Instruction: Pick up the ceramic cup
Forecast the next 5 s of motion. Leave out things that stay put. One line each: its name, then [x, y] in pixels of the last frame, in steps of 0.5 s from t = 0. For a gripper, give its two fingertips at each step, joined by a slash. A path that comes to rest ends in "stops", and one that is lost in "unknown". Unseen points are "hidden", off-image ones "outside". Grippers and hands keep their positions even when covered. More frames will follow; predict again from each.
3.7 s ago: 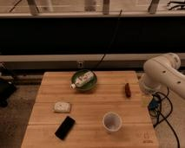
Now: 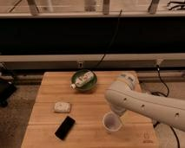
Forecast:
white ceramic cup: [112, 122] [112, 122] [112, 122] [112, 122] [112, 122] [112, 122] [112, 122] [113, 120] [114, 116] [116, 113] [117, 109]
robot's right gripper: [124, 123]/[108, 104] [123, 128]/[106, 109] [121, 125]/[104, 107] [118, 125]/[102, 107] [115, 124]/[100, 106] [114, 126]/[100, 109] [111, 124]/[101, 113] [107, 119]/[105, 117] [108, 115]/[107, 113] [110, 108]/[109, 107] [110, 106]/[109, 105]

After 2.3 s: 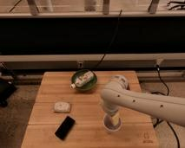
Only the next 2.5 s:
white ceramic cup: [112, 122] [112, 122] [112, 122] [114, 118] [115, 114] [117, 110]
robot's right gripper: [114, 125]/[100, 108] [113, 126]/[100, 111] [108, 121]/[103, 116] [107, 117]/[106, 116] [109, 111]/[108, 110] [110, 105]/[109, 104]

